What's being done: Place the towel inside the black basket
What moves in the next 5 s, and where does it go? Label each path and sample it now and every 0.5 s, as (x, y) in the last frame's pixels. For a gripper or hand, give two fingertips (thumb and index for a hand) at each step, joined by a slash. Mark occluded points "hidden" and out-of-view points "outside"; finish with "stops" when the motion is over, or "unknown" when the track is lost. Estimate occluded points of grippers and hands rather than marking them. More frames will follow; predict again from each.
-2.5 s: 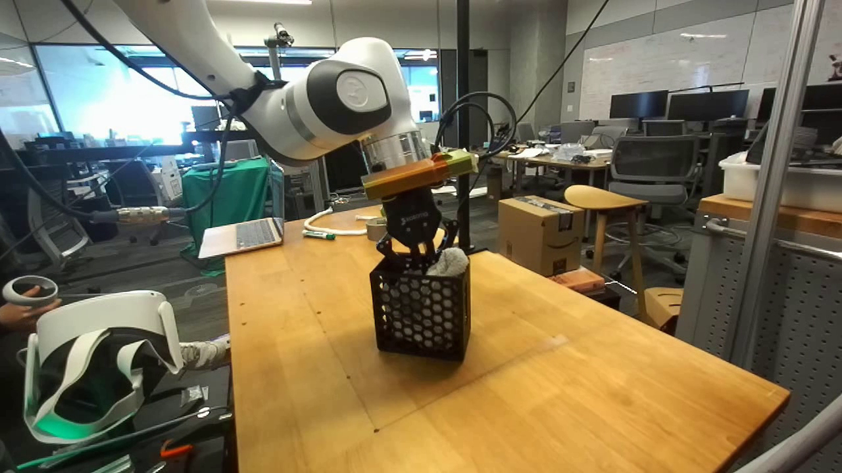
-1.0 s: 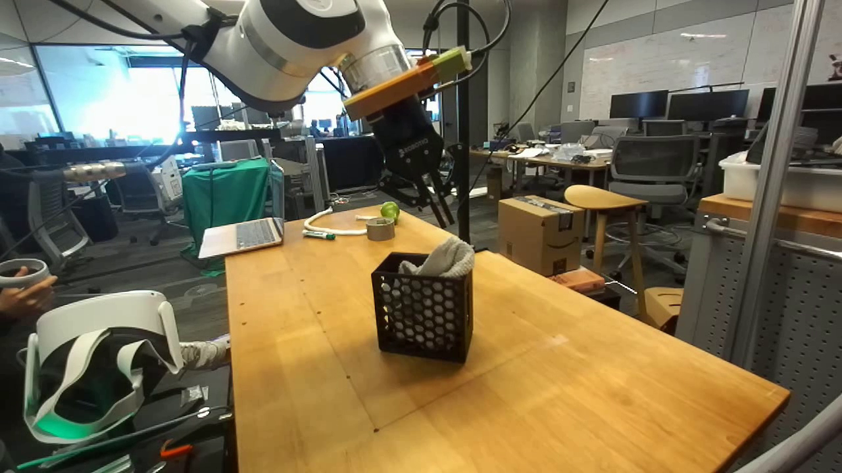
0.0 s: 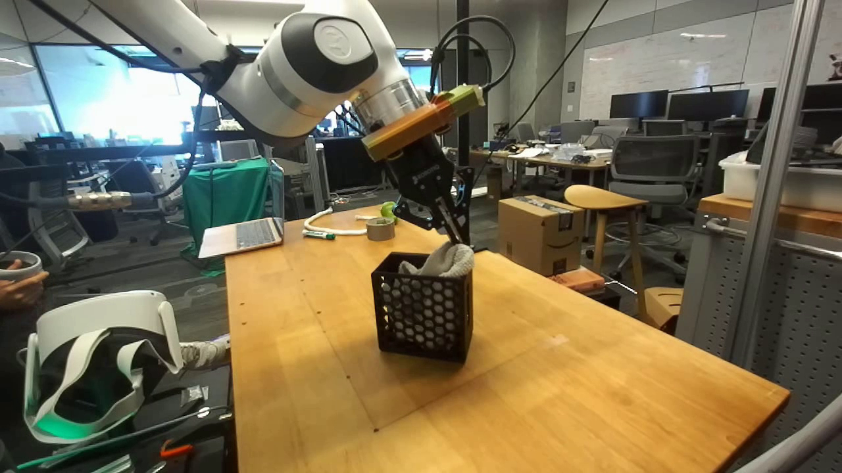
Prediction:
grey towel: (430, 286) (429, 288) (429, 289) (428, 293) (427, 297) (426, 302) (426, 304) (427, 303) (429, 301) stops
white VR controller: (13, 271) (13, 274) (16, 285) (25, 297) (34, 307) (37, 314) (39, 320) (40, 317) (35, 299) (30, 282) (31, 278)
human hand: (18, 261)/(47, 273) (18, 266)/(46, 279) (21, 276)/(50, 290) (32, 289)/(52, 305) (41, 302)/(57, 315) (45, 308)/(61, 321) (45, 314)/(62, 326) (45, 313)/(63, 324) (42, 294)/(63, 305) (38, 274)/(63, 286) (41, 269)/(68, 281)
gripper: (465, 243)/(459, 247) (448, 251)/(442, 255) (441, 260)/(434, 263) (437, 274)/(429, 277) (428, 294)/(421, 295) (425, 301)/(418, 302) (430, 303)/(423, 304) (431, 305)/(424, 306) (432, 309)/(425, 310) (434, 300)/(427, 301) (447, 264)/(440, 266)

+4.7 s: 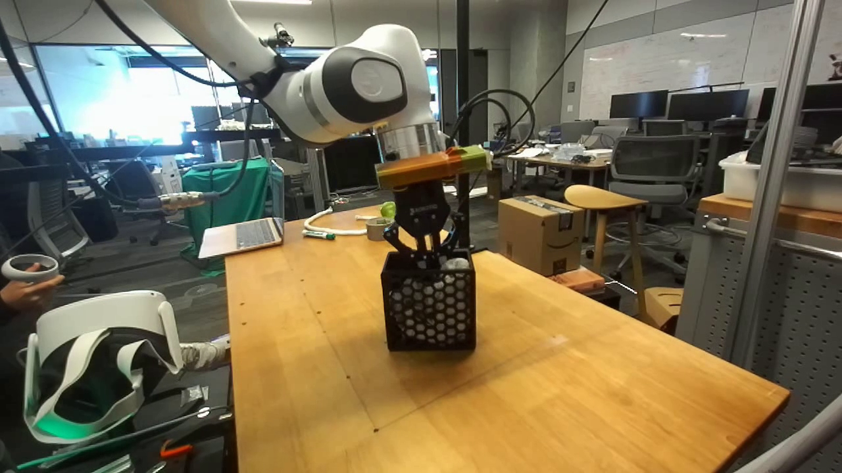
white VR controller: (28, 273) (35, 282) (41, 287) (35, 284) (25, 281) (29, 292) (37, 306) (46, 320) hidden hidden hidden
human hand: (37, 265)/(63, 277) (44, 272)/(71, 284) (49, 279)/(76, 289) (43, 276)/(69, 286) (33, 274)/(59, 286) (35, 285)/(59, 297) (42, 300)/(63, 312) (49, 316)/(66, 327) outside outside outside
gripper: (440, 282)/(433, 284) (454, 256)/(447, 259) (471, 247)/(464, 250) (473, 253)/(466, 256) (464, 258)/(457, 261) (447, 275)/(441, 278) (444, 284)/(437, 286) (435, 300)/(427, 302) stops

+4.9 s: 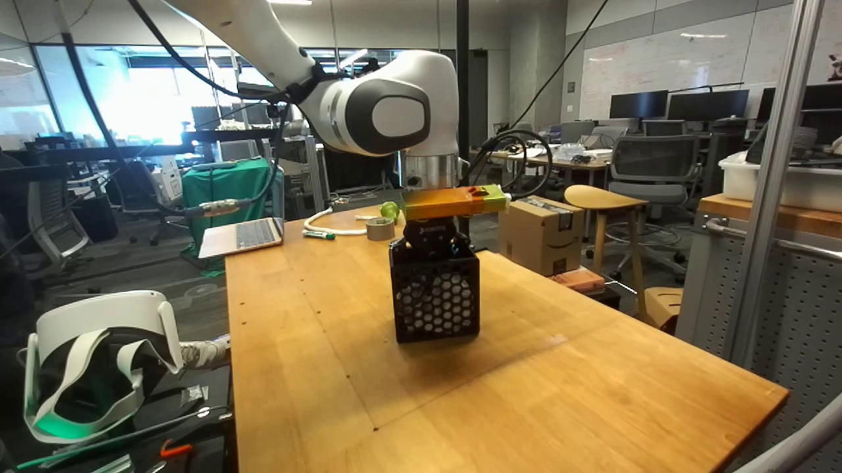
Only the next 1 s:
white VR controller: hidden (64, 311) (45, 271)

